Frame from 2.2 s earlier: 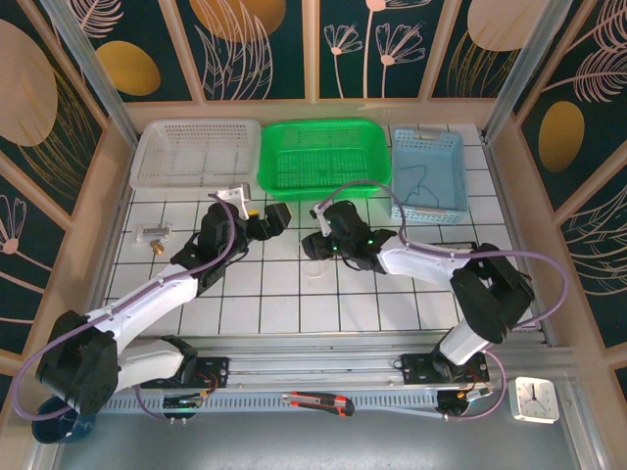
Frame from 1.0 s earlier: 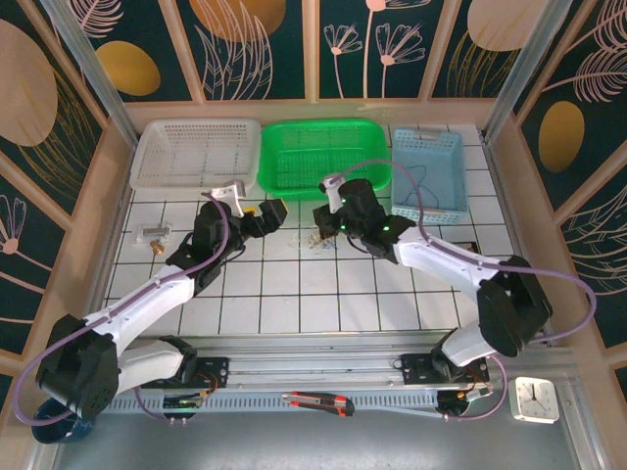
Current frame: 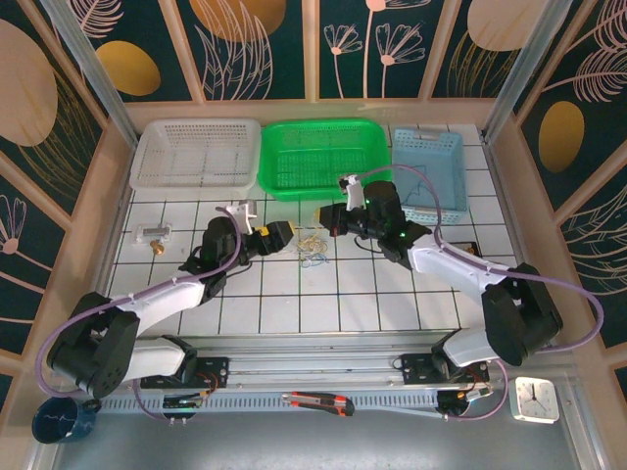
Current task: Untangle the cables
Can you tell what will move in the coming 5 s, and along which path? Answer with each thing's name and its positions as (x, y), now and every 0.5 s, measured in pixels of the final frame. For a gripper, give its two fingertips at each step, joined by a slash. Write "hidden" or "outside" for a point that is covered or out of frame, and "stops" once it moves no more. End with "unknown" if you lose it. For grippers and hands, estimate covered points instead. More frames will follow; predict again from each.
yellow cable: (308, 228) (306, 226) (305, 224) (305, 224) (305, 221) (302, 200) (299, 179) (267, 152) (226, 152) (216, 161) (216, 163)
robot's left gripper: (272, 229)/(292, 225) (278, 220)/(287, 212) (285, 219)/(291, 211) (290, 218)/(294, 212) (293, 202)/(293, 202) (278, 144)/(278, 144) (283, 133)/(283, 133) (240, 99)/(240, 99) (196, 79)/(196, 79) (170, 97)/(185, 88) (163, 99)/(190, 82)
robot's right gripper: (318, 212)/(318, 212) (320, 203)/(320, 203) (319, 201)/(319, 201) (318, 201)/(318, 201) (319, 206)/(319, 206) (315, 226)/(315, 226) (308, 230)/(311, 230) (319, 221)/(331, 221) (337, 226)/(351, 227) (344, 230)/(358, 231) (344, 240)/(358, 242)

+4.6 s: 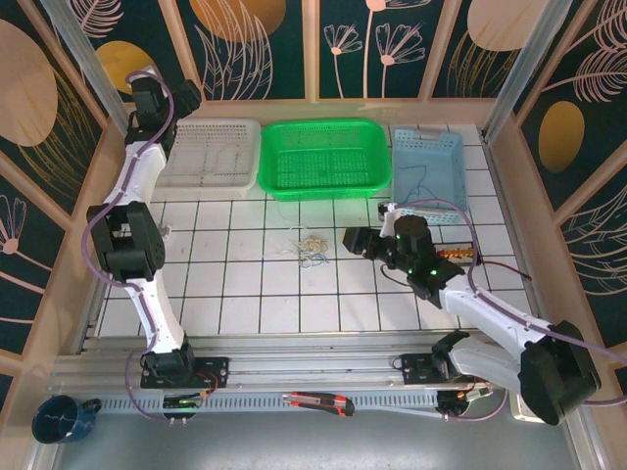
blue cable: (315, 259) (315, 259) (315, 259) (315, 259) (315, 259) (315, 259) (315, 254) (316, 244) (320, 255) stops
robot's left gripper: (161, 103)/(188, 88) (165, 98)/(191, 80) (233, 148)/(257, 139) (269, 223)/(298, 220) (265, 226)/(296, 225) (266, 231)/(297, 230) (265, 239)/(295, 239) (263, 246)/(293, 247) (263, 235)/(293, 235) (295, 214)/(314, 208) (312, 221)/(324, 211)
robot's right gripper: (344, 232)/(358, 234) (344, 242)/(358, 244) (341, 247)/(350, 249) (330, 245)/(337, 246) (328, 246)/(334, 248) (321, 242)/(327, 243) (323, 236)/(323, 236) (322, 219)/(322, 219) (328, 232)/(328, 232) (327, 230)/(327, 230) (325, 226)/(325, 226)

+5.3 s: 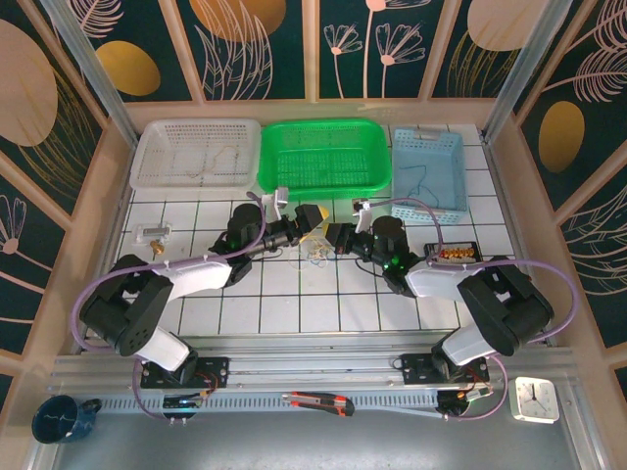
robot's left gripper: (316, 225)/(327, 213) (313, 225)/(326, 213) (308, 216)/(320, 209) (305, 226)/(314, 221) (310, 230)/(317, 227) (313, 230)/(316, 228) (314, 230)/(314, 230) (314, 221)/(314, 221) (312, 213)/(315, 212) (294, 225)/(316, 220) (269, 212)/(292, 203)
robot's right gripper: (324, 226)/(324, 226) (324, 225)/(324, 225) (327, 222)/(327, 222) (327, 224)/(327, 224) (327, 225)/(327, 225) (326, 225)/(326, 225) (326, 225)/(326, 225) (322, 224)/(332, 224) (327, 227)/(339, 227) (320, 226)/(332, 225) (319, 233)/(332, 228)

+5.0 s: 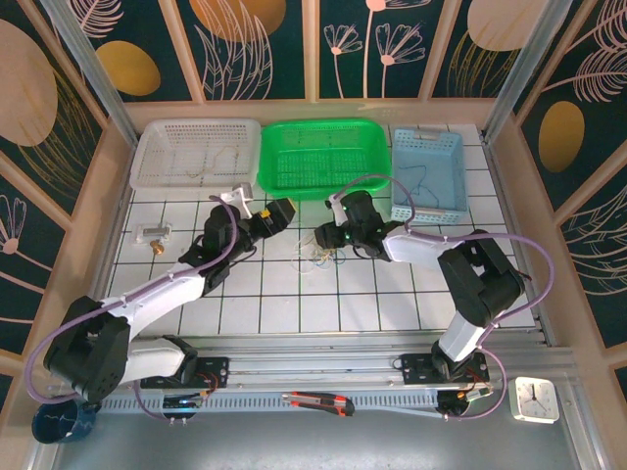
robot's left gripper: (269, 212)/(291, 203) (270, 218)/(292, 208) (272, 219)/(292, 208) (288, 223)/(302, 215) (293, 225)/(304, 221) (298, 225)/(311, 225) (300, 212)/(316, 213) (309, 217)/(322, 218) (307, 227)/(318, 228) (311, 224)/(319, 223) (311, 217)/(319, 216)
robot's right gripper: (319, 234)/(332, 228) (317, 237)/(324, 234) (325, 230)/(325, 230) (325, 226)/(325, 226) stops

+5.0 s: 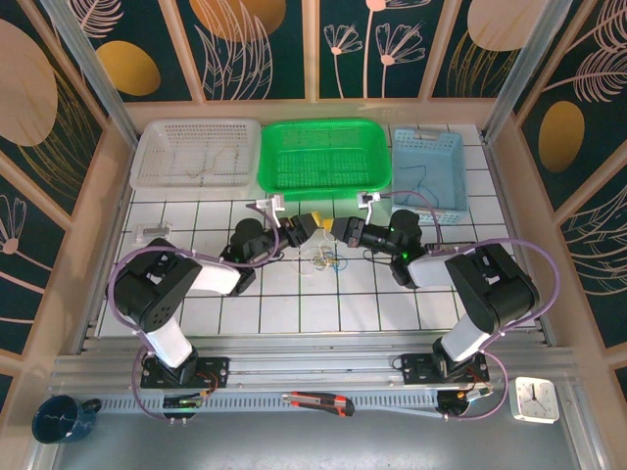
yellow cable: (324, 245) (322, 236) (316, 198) (274, 147) (228, 146) (228, 160) stops
robot's left gripper: (311, 217)/(319, 216) (313, 207)/(313, 207) (314, 176)/(314, 176) (269, 127)/(269, 127) (213, 115)/(213, 115) (197, 129)/(224, 117) (197, 119)/(224, 106) (242, 169)/(267, 161) (266, 229)/(289, 221) stops
robot's right gripper: (325, 222)/(325, 222) (325, 225)/(325, 225) (322, 234)/(324, 235) (324, 236)/(327, 236) (331, 225)/(339, 225) (338, 225)/(350, 226) (337, 232)/(349, 231) (330, 248)/(340, 247) (340, 252)/(349, 252) (344, 266)/(351, 266) (335, 268)/(342, 268)

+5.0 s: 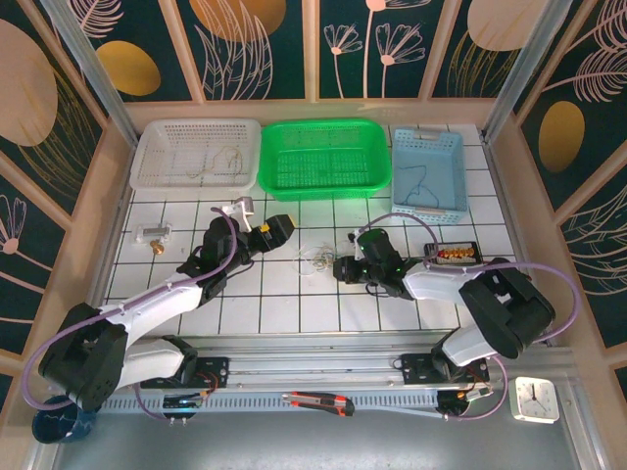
blue cable: (331, 261) (331, 261) (330, 262) (329, 262) (328, 262) (328, 262) (325, 250) (322, 243) (318, 237) (317, 215) (337, 169)
tangle of white and mixed cables: (317, 258) (317, 258) (317, 258) (317, 258) (316, 258) (316, 258) (315, 247) (314, 243) (314, 245) stops
robot's left gripper: (269, 227)/(291, 219) (270, 226)/(292, 219) (270, 226)/(292, 219) (271, 226)/(293, 219) (272, 225)/(293, 217) (272, 224)/(293, 217) (277, 226)/(300, 226) (284, 231)/(308, 236) (303, 232)/(325, 240) (305, 240)/(316, 243) (298, 255)/(309, 257)
robot's right gripper: (335, 268)/(342, 268) (332, 261)/(339, 261) (329, 270)/(336, 270) (329, 274)/(338, 274) (332, 280)/(340, 280) (330, 273)/(330, 273) (322, 237)/(322, 237) (320, 232)/(320, 232) (310, 226)/(310, 226) (305, 189)/(305, 189) (330, 129)/(330, 129)

